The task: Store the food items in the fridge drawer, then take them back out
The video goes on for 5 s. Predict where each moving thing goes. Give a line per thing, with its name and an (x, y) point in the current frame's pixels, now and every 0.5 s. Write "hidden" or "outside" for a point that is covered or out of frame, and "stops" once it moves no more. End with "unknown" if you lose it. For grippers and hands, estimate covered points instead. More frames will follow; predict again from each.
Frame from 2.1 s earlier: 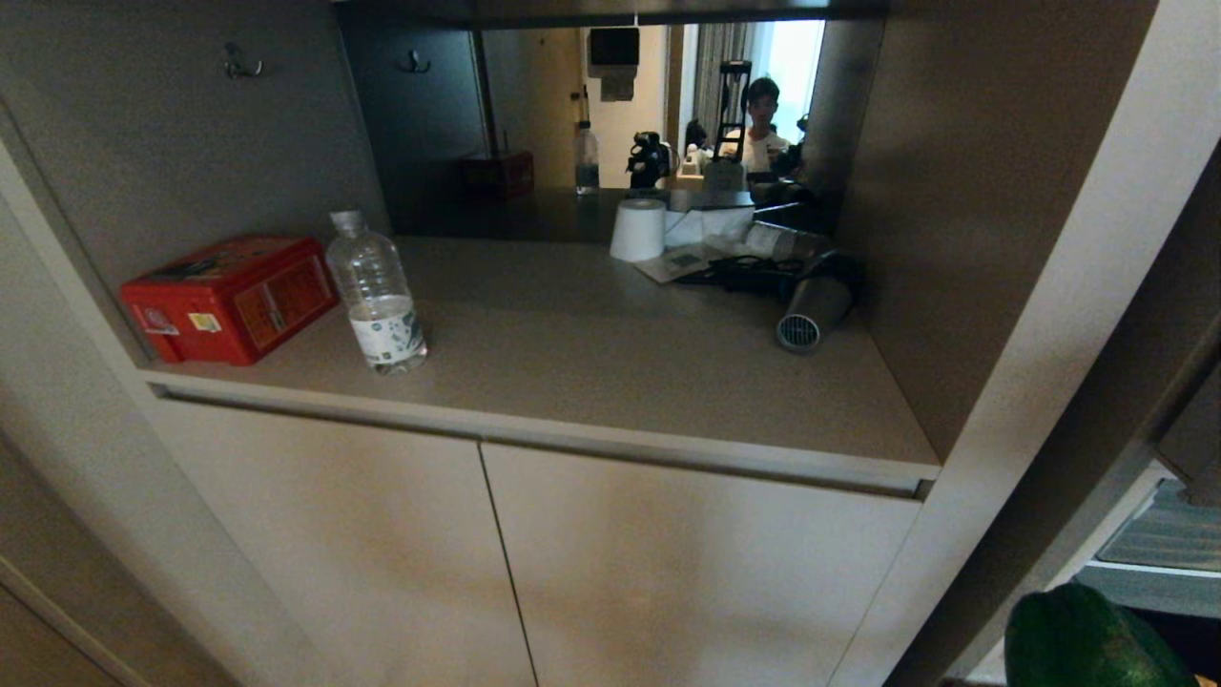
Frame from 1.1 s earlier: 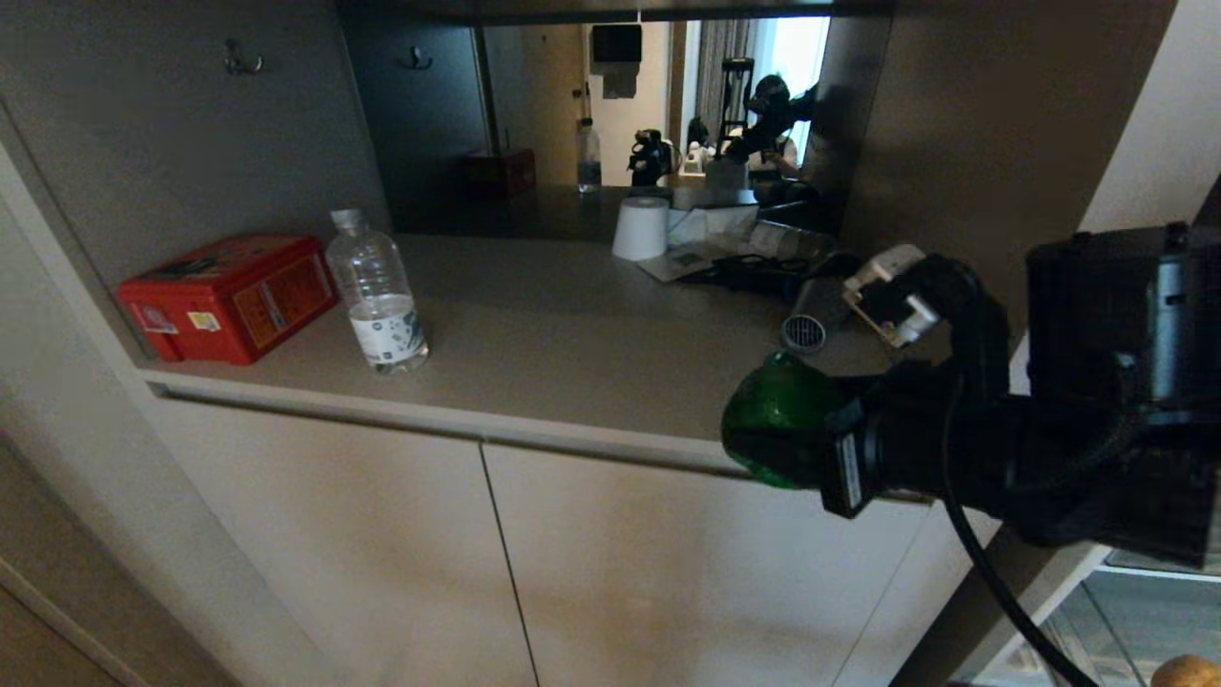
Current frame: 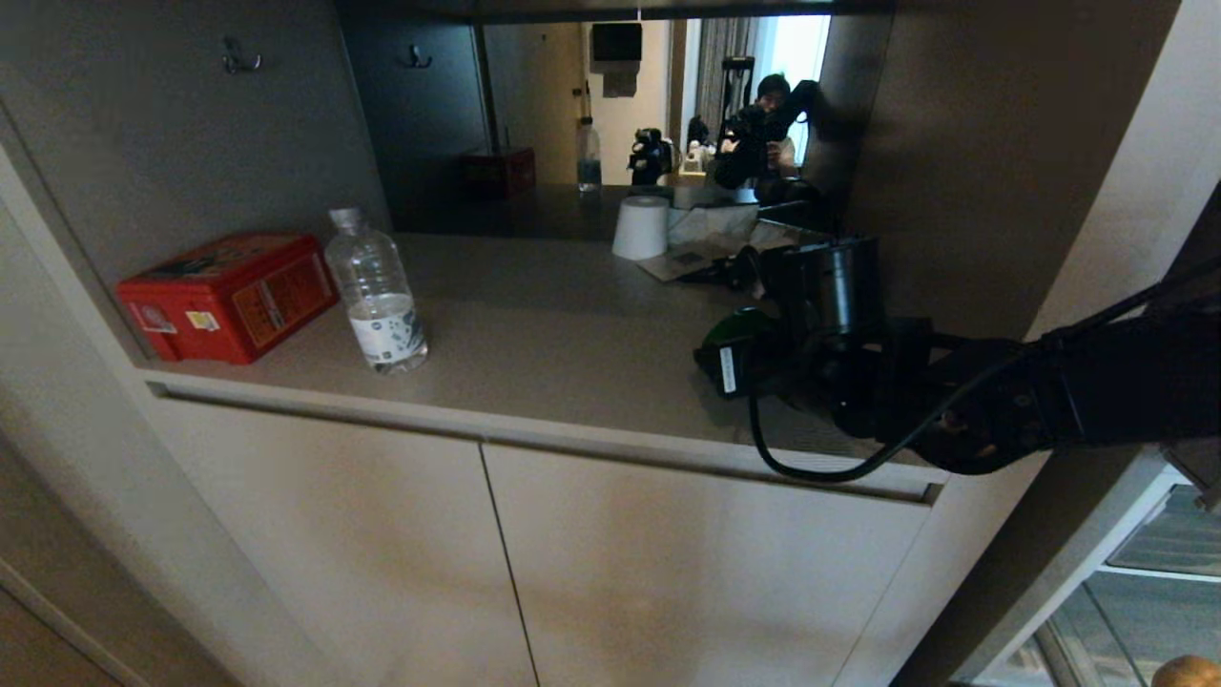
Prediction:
green bell pepper: (740, 353) (740, 351) (740, 349) (740, 349) (740, 349) (718, 350) (605, 352) (471, 362) (251, 408) (212, 415) (204, 416)
yellow-brown potato: (1187, 681) (1187, 681) (1187, 681) (1187, 681) (1187, 681) hidden hidden (904, 560) (738, 517) (710, 509) (706, 508)
clear plastic fridge drawer: (1164, 658) (1164, 658) (1164, 658) (1164, 658) (1164, 658) (1151, 652) (1089, 623) (1003, 589) (822, 536) (791, 527) (786, 525)
robot's right gripper: (748, 342) (747, 343) (752, 330) (764, 314) (881, 450) (1068, 572) (1127, 589) (1132, 587) (1128, 589) (1037, 533) (888, 489)

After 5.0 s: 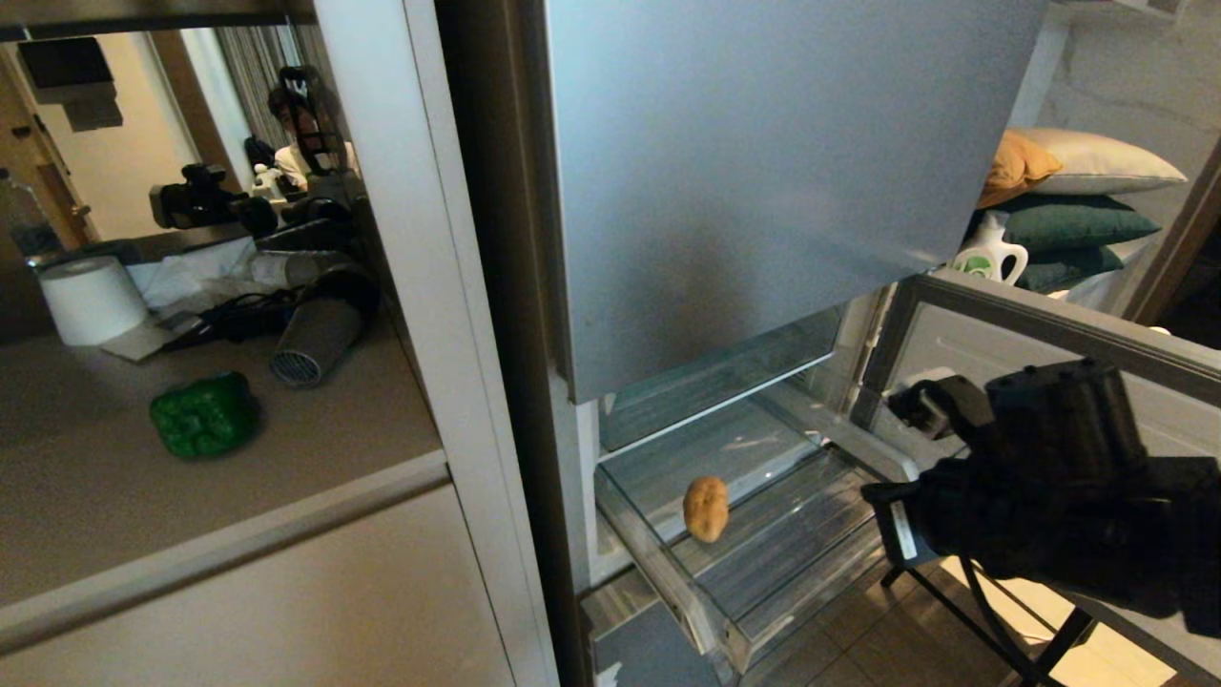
robot's right gripper: (888, 489) (787, 493) (751, 494) (745, 503) (739, 492) (731, 468) (722, 471) (719, 479) stops

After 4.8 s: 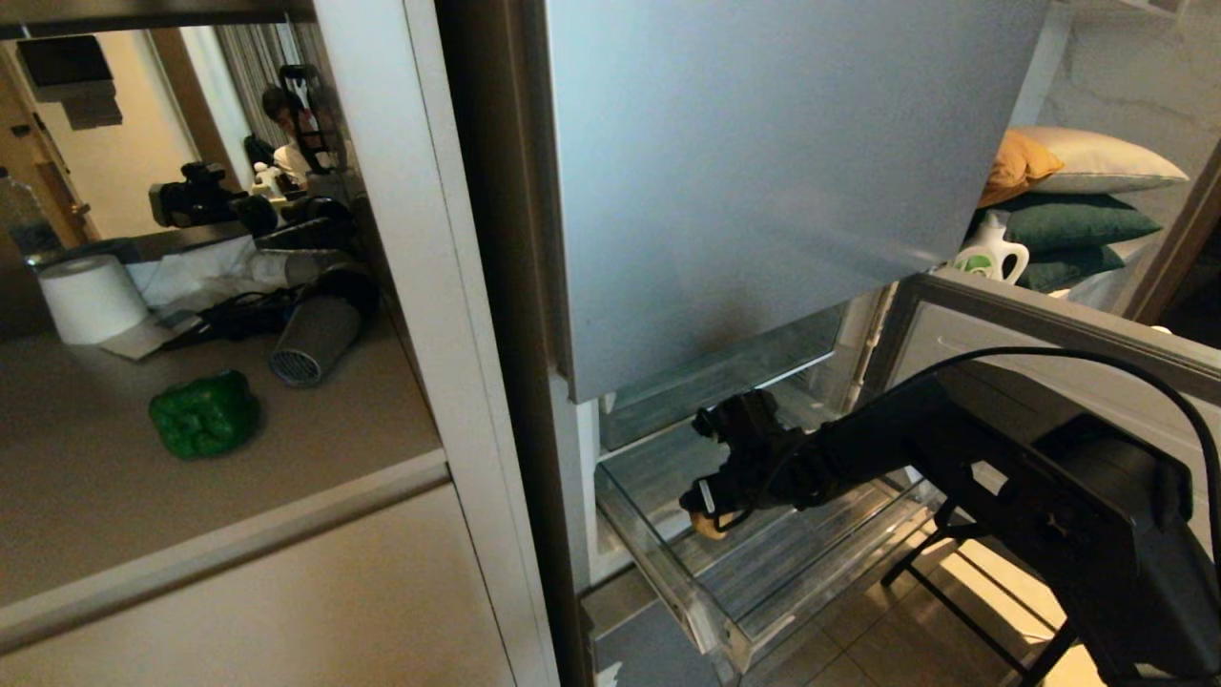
green bell pepper: (204, 416) (204, 416) (204, 416) (204, 416) (204, 416) (204, 416) (204, 416) (257, 403) (420, 371) (594, 361) (767, 351)
yellow-brown potato: (708, 506) (709, 503) (710, 498) (714, 487) (722, 477) (777, 485) (855, 515) (873, 549) (863, 555) (839, 541) (815, 527)
clear plastic fridge drawer: (786, 525) (786, 525) (786, 525) (786, 525) (786, 525) (786, 525) (786, 525) (823, 532) (904, 548) hidden hidden
robot's right gripper: (721, 486) (721, 489) (722, 492) (722, 485) (730, 468) (781, 474) (882, 502) (886, 542) (887, 546) (884, 562) (835, 512)

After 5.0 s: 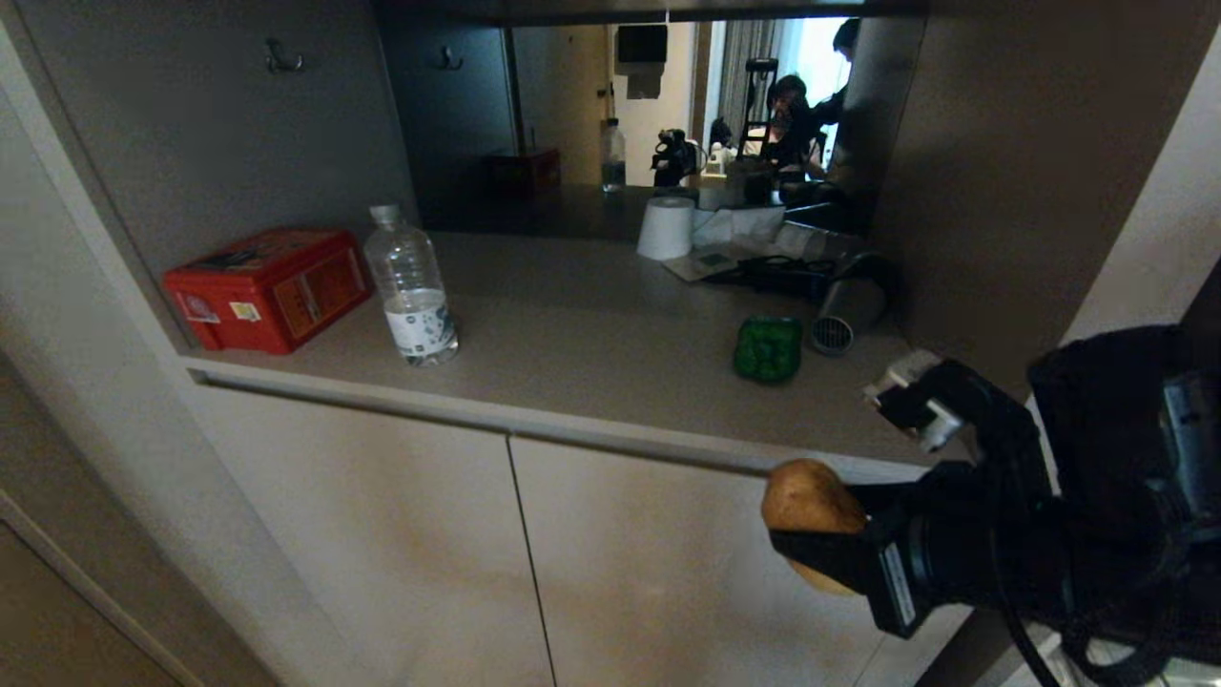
green bell pepper: (767, 351) (767, 351) hidden hidden hidden hidden (767, 351) (767, 351) (767, 351) (759, 350) (651, 352)
yellow-brown potato: (815, 527) (739, 414) (679, 355) (676, 353) (670, 355) (662, 358) (657, 360) (665, 357) (658, 360) (652, 360) (542, 371)
clear plastic fridge drawer: hidden (1168, 658) (1168, 658) (1168, 658) (1168, 658) (1168, 658) (1168, 658) (1168, 658) (1168, 658) (1157, 655) (1101, 633)
robot's right gripper: (835, 512) (740, 392) (688, 345) (688, 343) (689, 336) (690, 325) (713, 331) (880, 470) (1127, 591) (1185, 624) (1192, 628)

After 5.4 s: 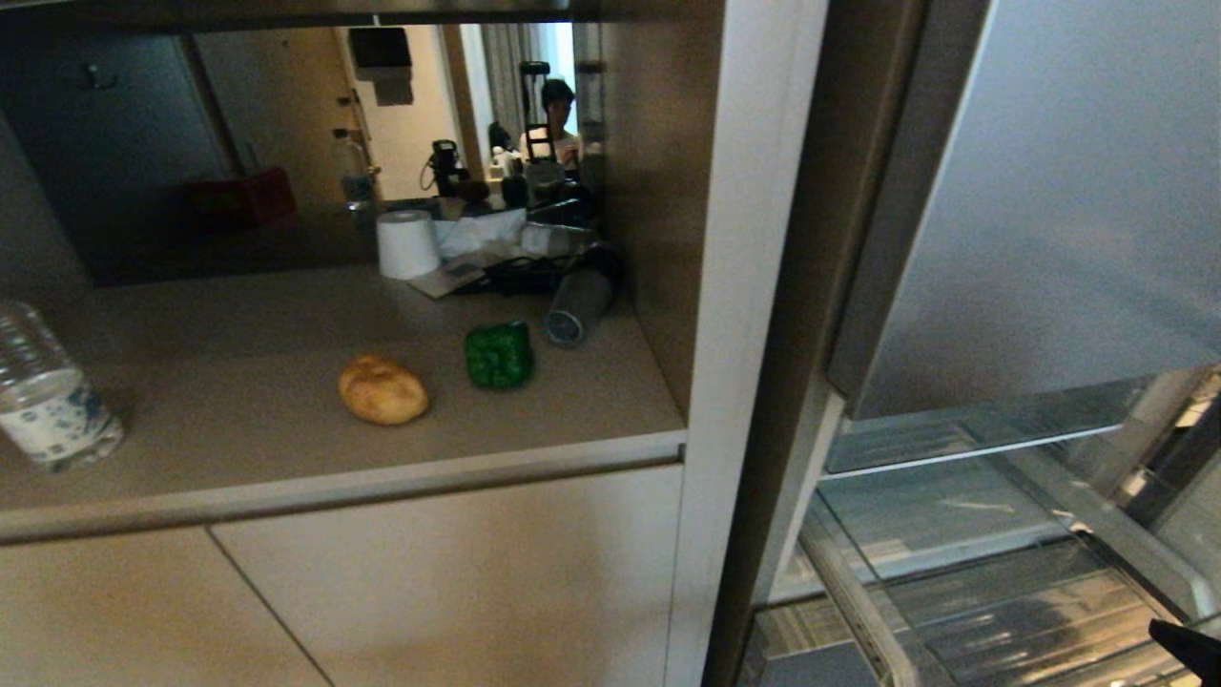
green bell pepper: (498, 355) (304, 391) (286, 393) stops
yellow-brown potato: (382, 389) (159, 453) (139, 458) stops
clear plastic fridge drawer: (1026, 603) (861, 543) (845, 532) (845, 532) (838, 527) (821, 514) (804, 501) (783, 482) (773, 469) stops
robot's right gripper: (1193, 639) (1178, 654) (1099, 652) (1043, 622) (1001, 586) (970, 554) (917, 515) (863, 473) (846, 463) (868, 475) (848, 468)

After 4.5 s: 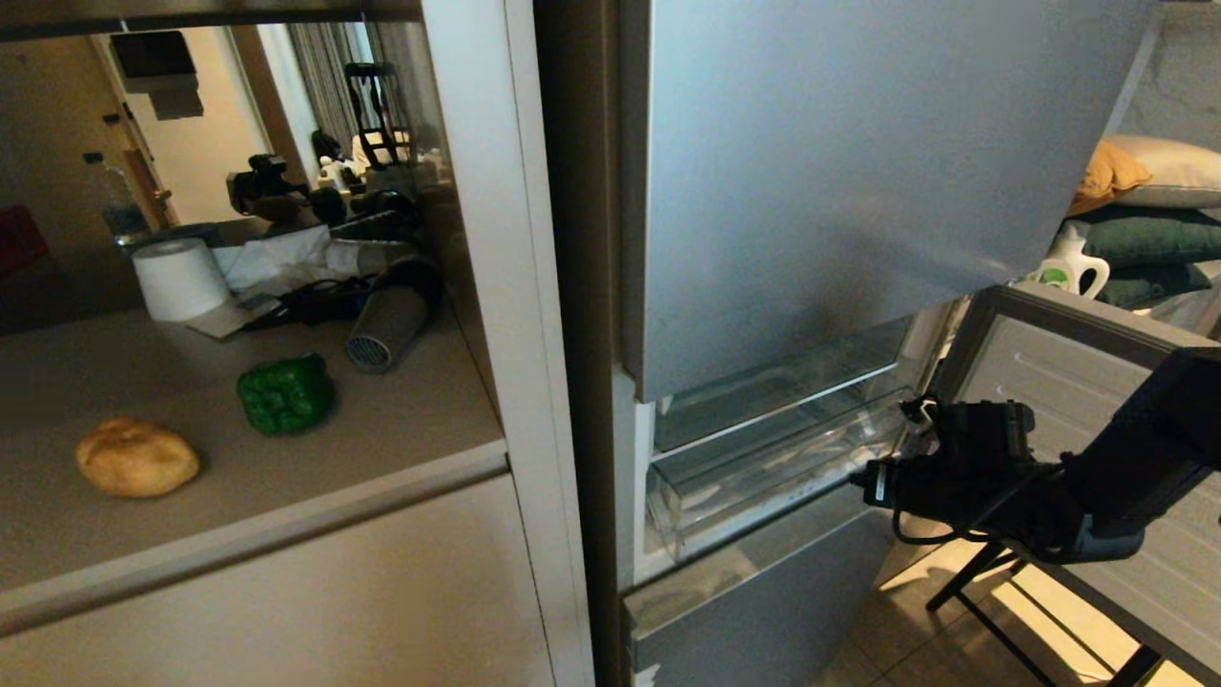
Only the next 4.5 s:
green bell pepper: (286, 393) (286, 393) (286, 393) (286, 393) (286, 393) (286, 393) (286, 393) (284, 394) (244, 406) hidden
yellow-brown potato: (139, 458) (139, 458) (139, 458) (139, 458) (139, 458) (139, 458) (139, 458) (136, 459) (88, 477) hidden
clear plastic fridge drawer: (773, 469) (773, 468) (770, 463) (769, 460) (769, 460) (769, 460) (769, 460) (767, 460) (738, 456) (575, 459)
robot's right gripper: (869, 477) (849, 468) (832, 454) (845, 464) (966, 505) (1177, 669) outside stops

